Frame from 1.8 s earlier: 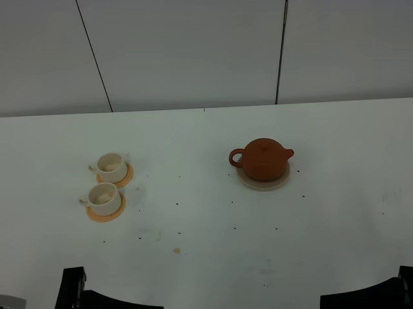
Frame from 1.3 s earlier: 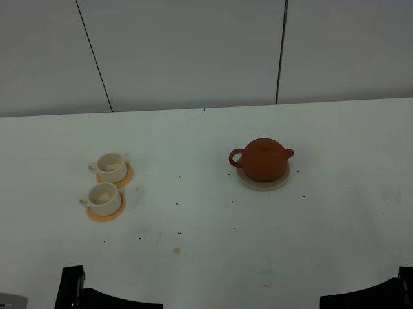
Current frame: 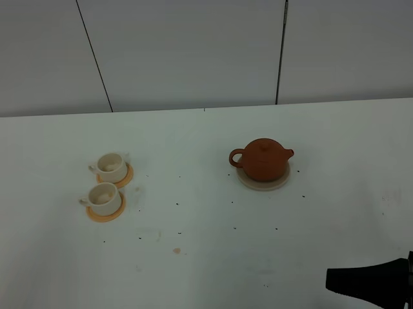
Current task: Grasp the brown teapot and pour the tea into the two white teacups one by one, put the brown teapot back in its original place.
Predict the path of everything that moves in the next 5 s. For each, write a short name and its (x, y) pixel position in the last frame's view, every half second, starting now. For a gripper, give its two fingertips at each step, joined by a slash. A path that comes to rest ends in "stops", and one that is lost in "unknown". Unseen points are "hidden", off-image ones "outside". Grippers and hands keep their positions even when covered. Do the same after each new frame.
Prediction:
right gripper: (327, 279)/(317, 308) (327, 279)/(317, 308) (330, 265)/(320, 301) (338, 241)/(325, 276) (357, 192)/(337, 209) (319, 155)/(314, 159) (253, 125)/(247, 129) (240, 122)/(229, 126) (256, 109)/(245, 113) (226, 129)/(214, 130) (232, 139)/(220, 139)

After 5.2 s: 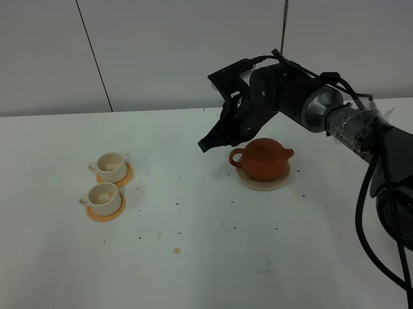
right gripper: (235, 144)/(223, 144) (235, 142)/(223, 142) (235, 145)/(223, 146) (237, 148)/(225, 149) (237, 150)/(225, 151) (238, 152)/(226, 153) (244, 153)/(232, 156) (243, 156)/(232, 160) (239, 161)/(228, 165) (236, 165)/(224, 170) (236, 169)/(225, 175)

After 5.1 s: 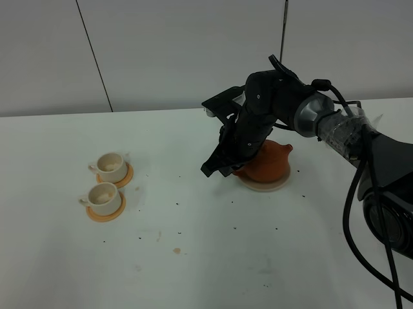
right gripper: (237, 170)/(225, 176) (226, 159)/(213, 162) (231, 158)/(219, 161) (238, 163)/(227, 167) (243, 169)/(231, 175) (248, 175)/(237, 181) (254, 181)/(243, 186) (251, 178)/(240, 184) (243, 166)/(232, 172) (264, 118)/(253, 122) (268, 106)/(255, 109)

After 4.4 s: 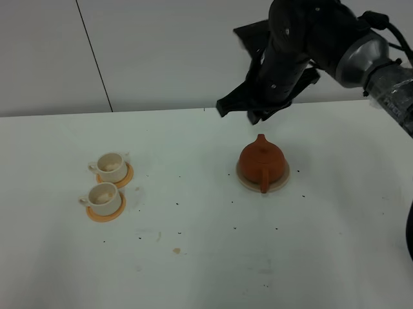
right gripper: (264, 120)/(253, 124) (267, 107)/(255, 111) (270, 95)/(256, 98) (278, 95)/(263, 93) (270, 132)/(256, 131) (272, 143)/(258, 142) (279, 158)/(265, 158) (280, 164)/(266, 165) (274, 174)/(261, 175) (278, 178)/(264, 179) (280, 178)/(262, 180)

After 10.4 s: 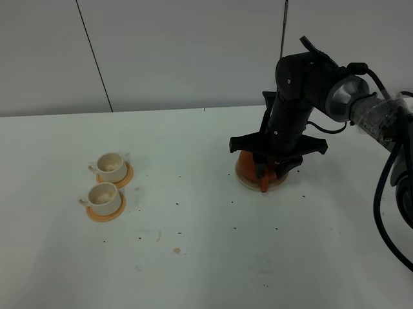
right gripper: (278, 178)/(259, 178) (277, 179)/(260, 178) (277, 179)/(260, 178) (277, 180)/(259, 178) (276, 181)/(258, 178) (276, 181)/(258, 178) (276, 181)/(257, 178) (275, 182)/(258, 180) (273, 185)/(258, 183) stops

